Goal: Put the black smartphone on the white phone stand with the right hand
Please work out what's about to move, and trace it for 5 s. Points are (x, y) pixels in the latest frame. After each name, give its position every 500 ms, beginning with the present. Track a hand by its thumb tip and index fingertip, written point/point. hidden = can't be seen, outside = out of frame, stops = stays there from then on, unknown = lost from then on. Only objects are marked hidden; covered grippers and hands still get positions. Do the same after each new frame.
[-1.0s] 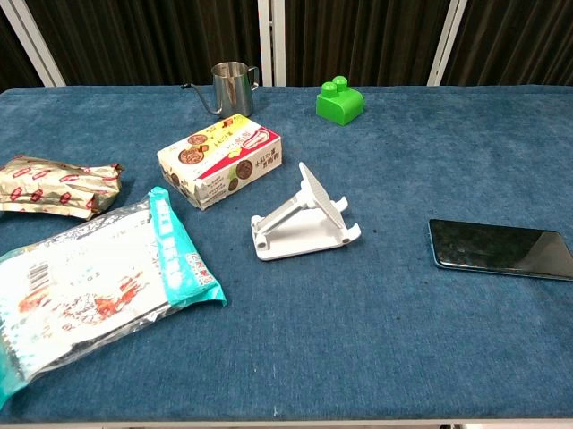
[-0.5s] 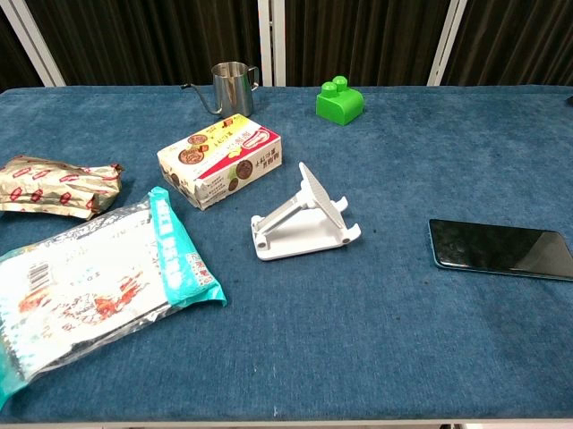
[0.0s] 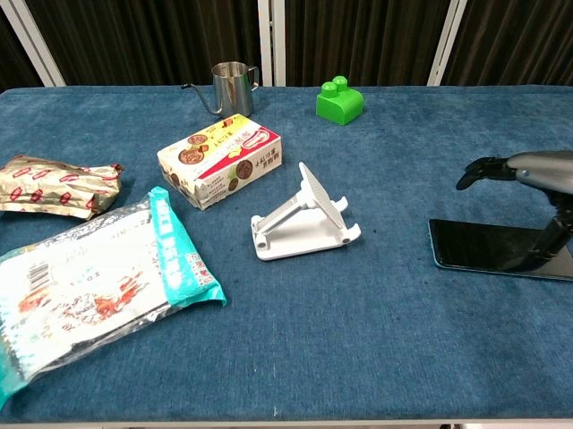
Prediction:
black smartphone: (503, 249) (503, 249) (497, 246) (472, 224) (447, 207) (376, 132) (315, 131) (305, 145) (309, 160) (312, 169) (313, 175)
five-fingered robot hand: (506, 269)/(458, 187) (483, 281)/(447, 215) (466, 271)/(441, 218) (446, 241)/(428, 188) (426, 231)/(401, 173) (369, 161)/(333, 88) (309, 153)/(279, 76) (298, 161)/(274, 86) (300, 172)/(278, 101) (305, 185)/(281, 108) (309, 197)/(280, 109)

